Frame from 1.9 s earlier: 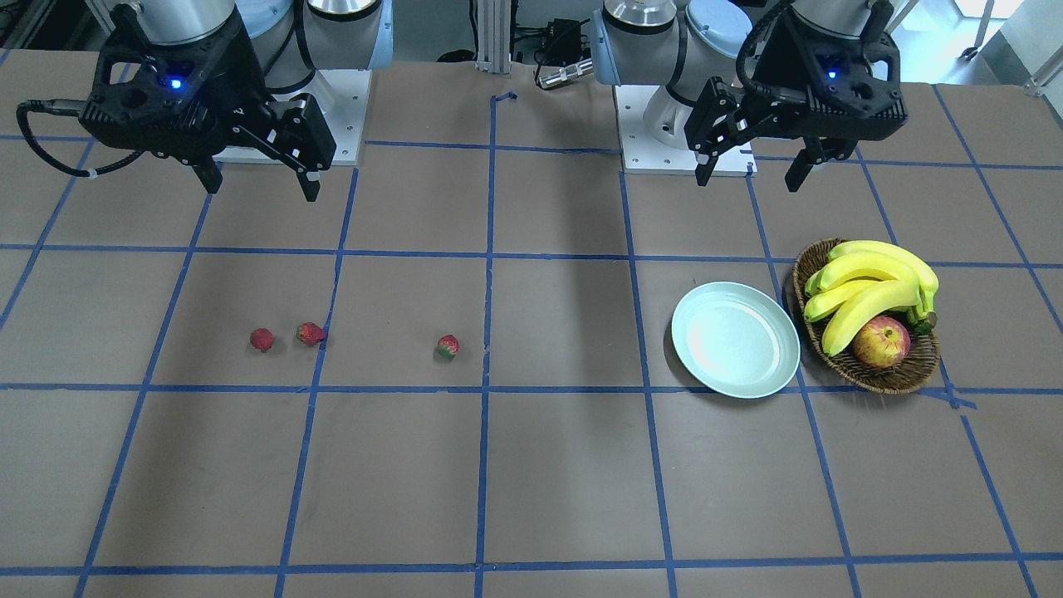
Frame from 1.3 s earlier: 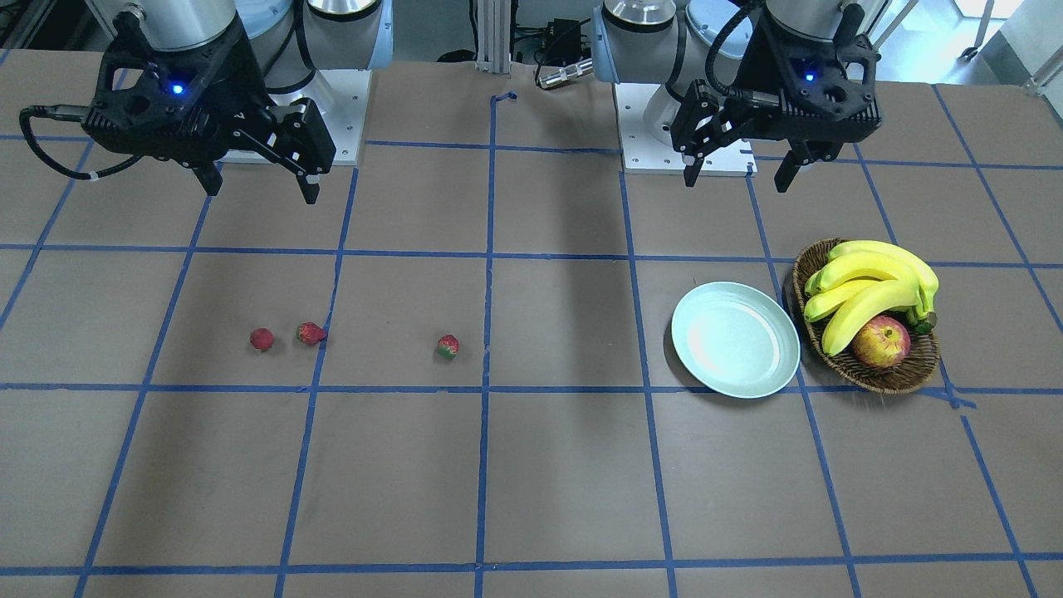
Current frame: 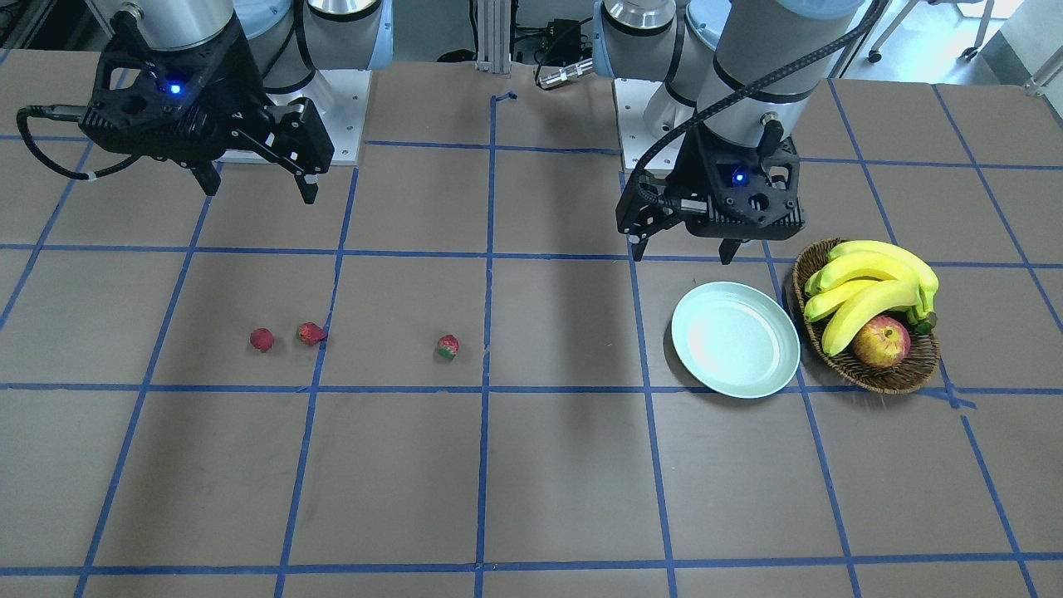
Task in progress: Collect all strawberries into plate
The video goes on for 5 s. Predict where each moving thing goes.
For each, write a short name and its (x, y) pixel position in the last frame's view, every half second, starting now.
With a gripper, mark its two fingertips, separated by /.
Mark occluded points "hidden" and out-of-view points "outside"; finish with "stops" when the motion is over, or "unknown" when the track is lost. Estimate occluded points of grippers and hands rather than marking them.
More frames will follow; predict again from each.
red strawberry: (447, 347) (447, 347) (447, 347) (447, 347) hidden hidden hidden hidden hidden hidden (756, 337)
robot's left gripper: (720, 258)/(640, 255) (669, 287)/(591, 286) (613, 316)/(539, 318) (535, 347)/(470, 350) (491, 351)/(432, 353) (472, 345)/(421, 347) (453, 345)/(434, 347) (469, 341)/(449, 343) (601, 345)/(579, 347) (733, 336)/(711, 337) (763, 341)/(743, 341)
robot's right gripper: (309, 197)/(220, 190) (309, 197)/(219, 190) (309, 197)/(220, 190) (310, 197)/(220, 190) (309, 198)/(219, 190) (308, 198)/(219, 191) (307, 200)/(218, 193) (290, 211)/(199, 208) (300, 247)/(219, 247) (335, 305)/(270, 308) (343, 327)/(285, 331)

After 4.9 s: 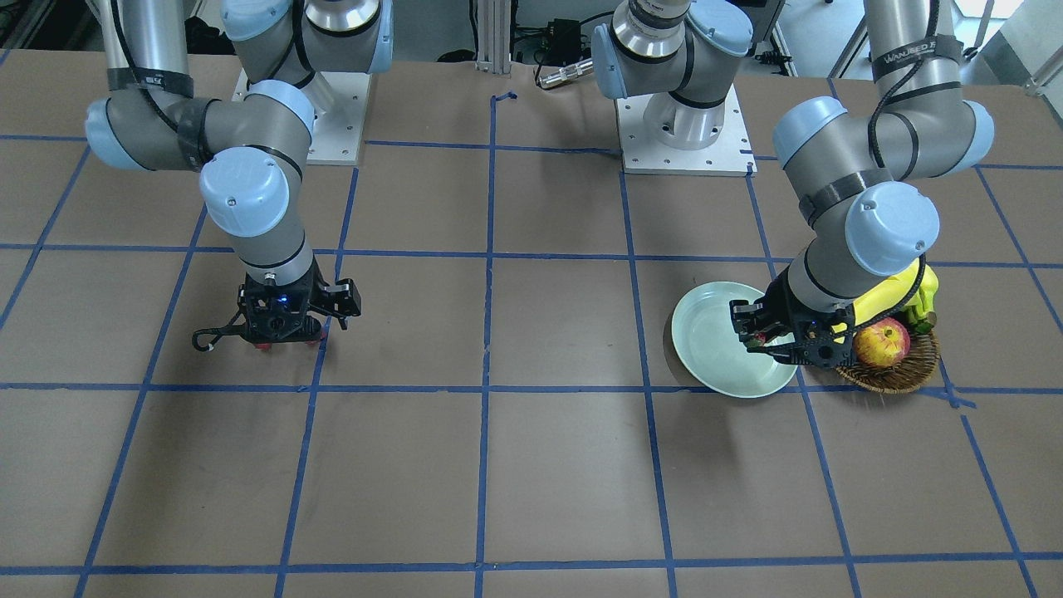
red strawberry: (756, 337) hidden hidden (709, 369) stops
red strawberry: hidden (311, 334) (325, 337) (341, 340) (458, 343) (536, 341) (557, 340) (556, 344) (555, 347) hidden hidden
robot's left gripper: (762, 338)/(742, 337) (760, 347)/(741, 345) (772, 347)/(736, 345) (803, 340)/(747, 338) (822, 337)/(763, 335) (830, 340)/(770, 338) (831, 340)/(771, 339) (808, 347)/(749, 344) (697, 345)/(638, 347) (604, 353)/(547, 356) (576, 348)/(524, 351)
robot's right gripper: (344, 324)/(285, 328) (341, 331)/(289, 334) (328, 336)/(302, 338) (354, 341)/(329, 341) (466, 343)/(442, 341) (561, 341)/(536, 340) (567, 331)/(518, 330) (468, 345)/(405, 339) (323, 351)/(258, 348) (285, 343)/(225, 343) (283, 338)/(247, 338)

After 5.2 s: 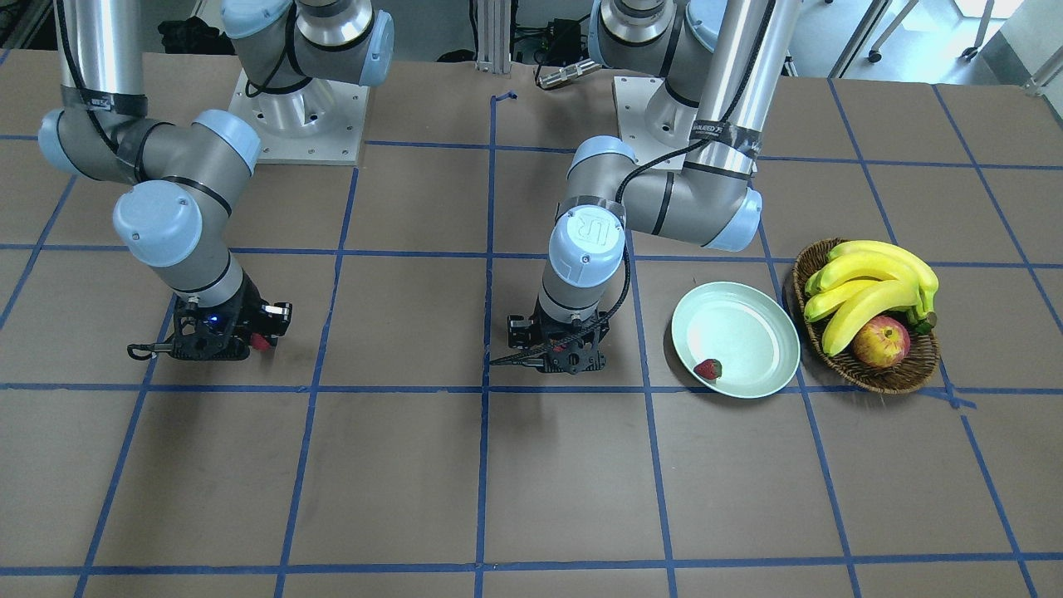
red strawberry: hidden (551, 346) hidden hidden hidden hidden (777, 344) stops
red strawberry: (261, 341) (291, 345) (389, 343) (497, 341) (518, 344) (533, 347) (541, 349) (541, 349) (541, 349) (541, 349) hidden
robot's left gripper: (573, 348)/(526, 351) (562, 350)/(538, 351) (615, 358)/(591, 360) (722, 361)/(698, 361) (764, 350)/(741, 349) (786, 350)/(739, 347) (762, 353)/(704, 350) (658, 340)/(600, 348) (589, 330)/(535, 338) (562, 336)/(525, 342) (554, 345)/(529, 349)
robot's right gripper: (277, 340)/(253, 340) (301, 345)/(280, 345) (382, 341)/(362, 340) (504, 340)/(485, 338) (554, 337)/(530, 335) (537, 315)/(476, 310) (433, 270)/(360, 260) (332, 248)/(248, 237) (290, 229)/(203, 222) (287, 219)/(199, 213) (285, 211)/(197, 204)

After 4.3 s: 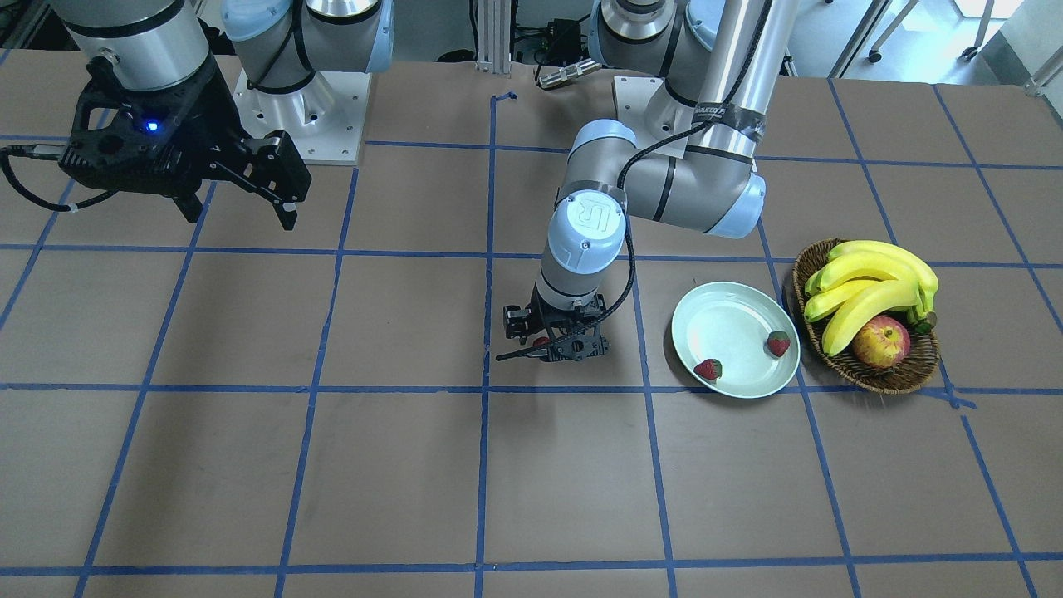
red strawberry: (541, 349) hidden hidden hidden hidden (769, 354) (758, 352) (742, 350) (726, 348) stops
robot's left gripper: (568, 333)/(524, 340) (556, 344)/(527, 348) (552, 347)/(532, 350) (559, 354)/(540, 357) (640, 363)/(620, 365) (758, 360)/(738, 358) (769, 349)/(748, 348) (792, 352)/(737, 348) (807, 350)/(746, 345) (832, 286)/(756, 276) (799, 211)/(718, 197)
robot's right gripper: (289, 223)/(201, 216) (285, 213)/(196, 206) (286, 212)/(198, 205) (274, 209)/(182, 203) (263, 192)/(169, 187) (266, 194)/(174, 185) (267, 192)/(175, 183) (268, 192)/(177, 183) (268, 196)/(177, 187) (274, 200)/(183, 193) (287, 203)/(198, 198)

